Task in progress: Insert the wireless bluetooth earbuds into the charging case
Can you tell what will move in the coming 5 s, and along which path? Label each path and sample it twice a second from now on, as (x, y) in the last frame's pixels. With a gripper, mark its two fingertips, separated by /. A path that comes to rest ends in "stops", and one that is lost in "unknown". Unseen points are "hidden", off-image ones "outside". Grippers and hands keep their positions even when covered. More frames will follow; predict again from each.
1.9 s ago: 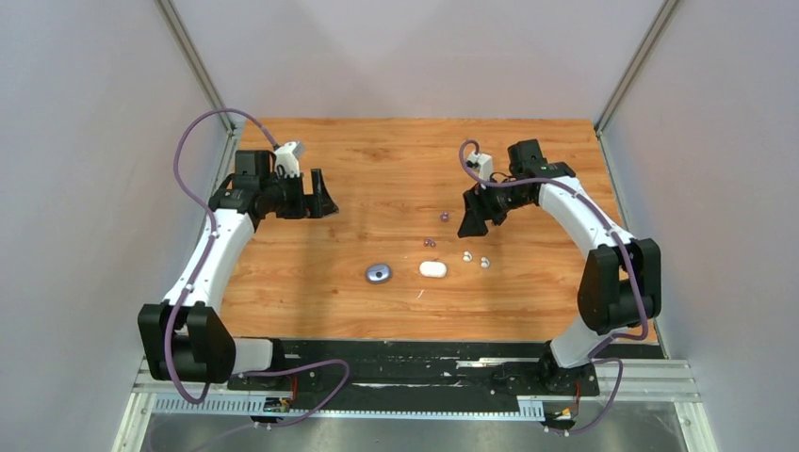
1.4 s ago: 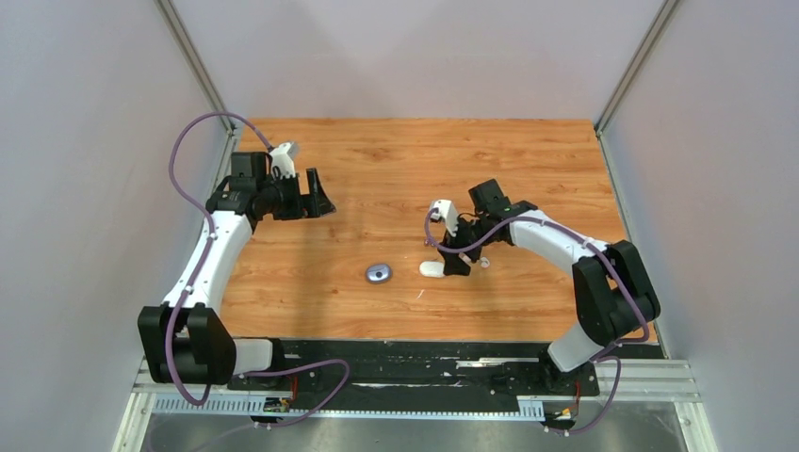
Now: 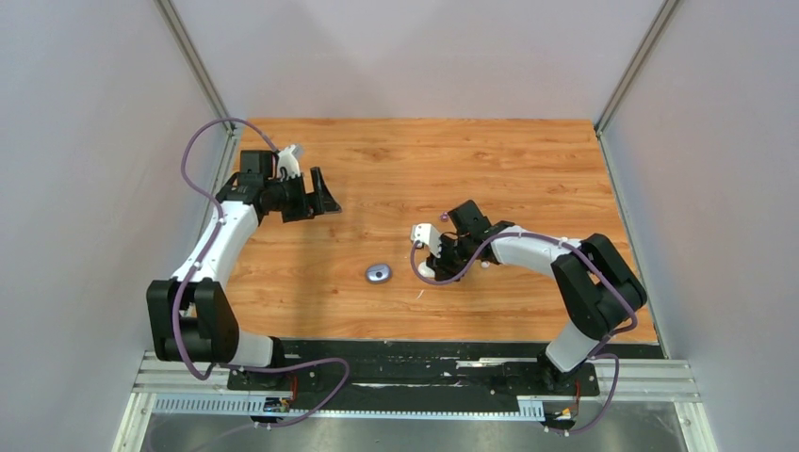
white charging case: (431, 270) (428, 220) (425, 171) (416, 159) (409, 158) (407, 158) (408, 159) (406, 166) (404, 179) stops
robot's left gripper: (315, 214)/(339, 208) (351, 175)/(370, 175) (393, 164)/(404, 178) (401, 158)/(407, 170) (405, 160)/(408, 168) (407, 160)/(410, 167) (408, 161)/(410, 166) (404, 167)/(405, 174) (405, 179)/(405, 187) stops
robot's right gripper: (436, 277)/(437, 267) (445, 222)/(449, 210) (430, 175)/(438, 162) (419, 172)/(426, 158) (411, 170)/(419, 156) (408, 172)/(415, 158) (404, 178)/(418, 151) (428, 177)/(440, 144) (413, 197)/(417, 172) (416, 178)/(425, 159) (419, 168)/(430, 149)

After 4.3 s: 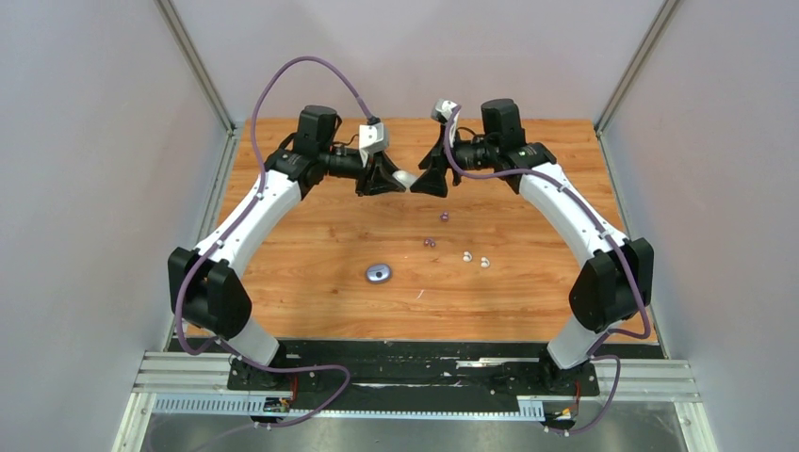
robot's left gripper: (406, 180)/(406, 188) (405, 179)/(405, 187) (403, 178)/(404, 183) (404, 178)/(405, 182) (404, 180)/(404, 184) (404, 176)/(404, 180) (393, 168)/(400, 185) (386, 144)/(393, 163) (386, 157)/(394, 175) (382, 167)/(394, 184) (382, 156)/(393, 177)
robot's right gripper: (412, 187)/(420, 166) (419, 170)/(430, 152) (428, 169)/(439, 145) (415, 181)/(421, 163) (414, 174)/(416, 165) (413, 177)/(414, 172) (416, 174)/(417, 172) (409, 183)/(409, 181) (407, 180)/(408, 178) stops

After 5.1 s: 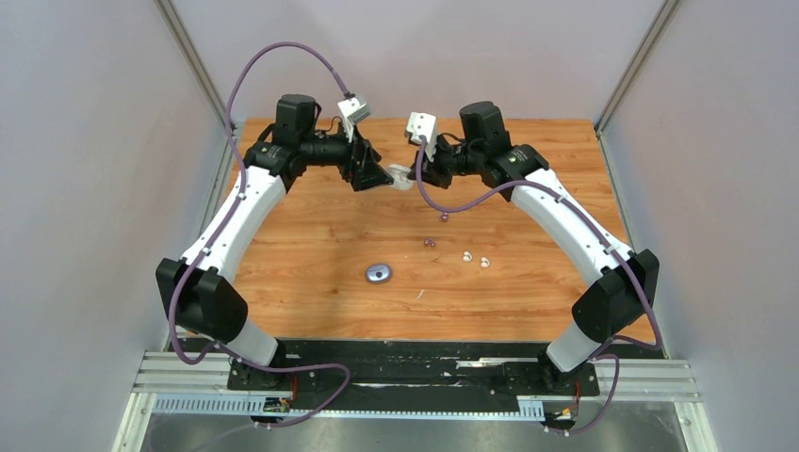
white charging case: (401, 177) (396, 182) (394, 184) (392, 186) (389, 182) (396, 167) (398, 170) (401, 173) (396, 177) (387, 185) (388, 188)
robot's left gripper: (381, 159)/(393, 178) (388, 156)/(394, 170) (394, 164)/(396, 174) (394, 175)/(394, 175) (386, 170)/(386, 170) (392, 158)/(392, 158) (396, 162)/(396, 162) (396, 162)/(396, 162) (384, 138)/(392, 154) (380, 160)/(382, 171) (378, 157)/(381, 170)
robot's right gripper: (409, 176)/(409, 173) (406, 179)/(406, 176) (404, 179)/(404, 176) (403, 184)/(406, 172) (427, 167)/(435, 155) (413, 170)/(414, 160) (406, 163)/(407, 159) (405, 162)/(405, 161) (404, 161)/(404, 159) (391, 172)/(391, 169) (394, 173)/(394, 171)

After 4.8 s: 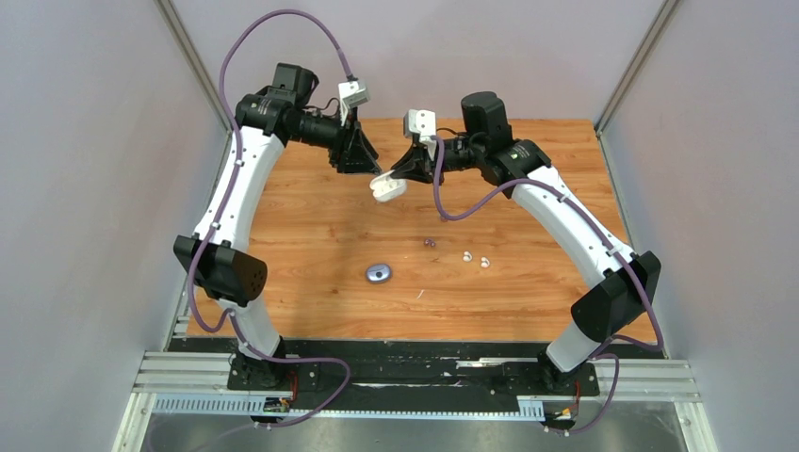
white charging case: (388, 187) (386, 189) (385, 190) (385, 190) (385, 189) (384, 186) (378, 173) (377, 170) (370, 174) (366, 185) (367, 187)
robot's left gripper: (379, 158)/(382, 171) (381, 163)/(383, 174) (381, 166)/(384, 178) (382, 171)/(384, 179) (383, 177)/(384, 178) (382, 177)/(382, 177) (378, 164)/(378, 164) (377, 161)/(377, 161) (367, 167)/(367, 167) (361, 175)/(361, 175) (363, 180)/(363, 180)
robot's right gripper: (393, 173)/(393, 171) (391, 174)/(391, 172) (388, 176)/(388, 174) (388, 174)/(388, 172) (388, 174)/(389, 172) (384, 177)/(388, 153) (385, 181)/(392, 155) (386, 181)/(395, 156) (411, 195)/(421, 171) (469, 251)/(482, 245) (482, 265)/(491, 262)

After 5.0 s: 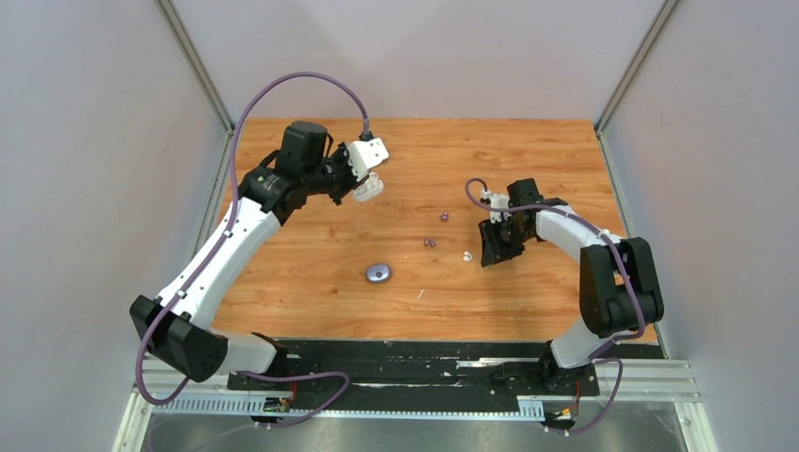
white charging case: (367, 187) (367, 187) (367, 190) (366, 199) (365, 209) hidden hidden hidden (367, 197) stops
robot's right gripper: (482, 264)/(492, 262) (479, 261)/(492, 260) (477, 262)/(491, 261) (477, 262)/(492, 261) (477, 260)/(493, 259) (478, 253)/(493, 251) (470, 230)/(481, 225) (474, 252)/(480, 237) (486, 266)/(481, 247) (489, 273)/(481, 255) (485, 270)/(481, 261)

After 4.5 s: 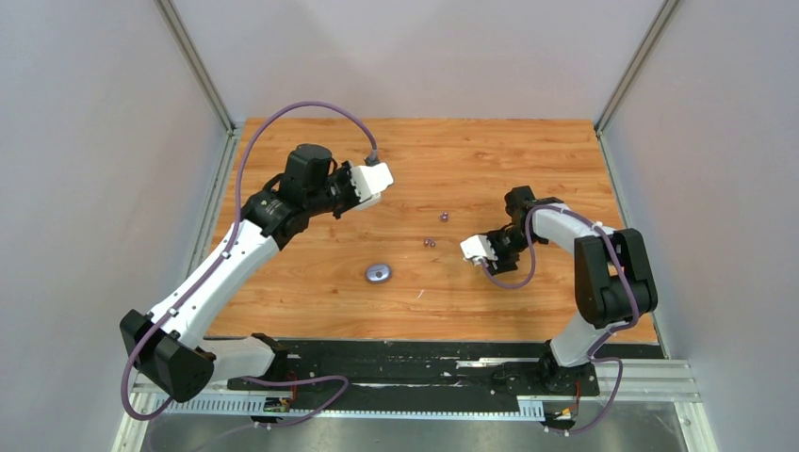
white charging case: (367, 197) (368, 198) (368, 198) (369, 197) (370, 196) (370, 196) (370, 196) (368, 195) (377, 194) (402, 187) (425, 181)
white earbud: hidden hidden (472, 280) hidden hidden hidden (469, 280) (470, 279) (465, 264) (450, 224) (437, 190)
robot's left gripper: (362, 189)/(362, 189) (362, 190)/(362, 190) (363, 190)/(363, 190) (364, 188)/(364, 188) (365, 187)/(365, 187) (365, 187)/(365, 187) (365, 187)/(365, 187) (364, 186)/(364, 186) (366, 183)/(366, 183) (401, 175)/(401, 175) (423, 176)/(423, 176)
robot's right gripper: (489, 273)/(481, 255) (484, 270)/(480, 261) (472, 272)/(478, 268) (467, 267)/(477, 261) (478, 293)/(480, 279) (475, 287)/(476, 274) (473, 285)/(473, 276) (474, 284)/(474, 278) (468, 260)/(468, 256) (448, 203)/(448, 201) (439, 192)/(438, 192)

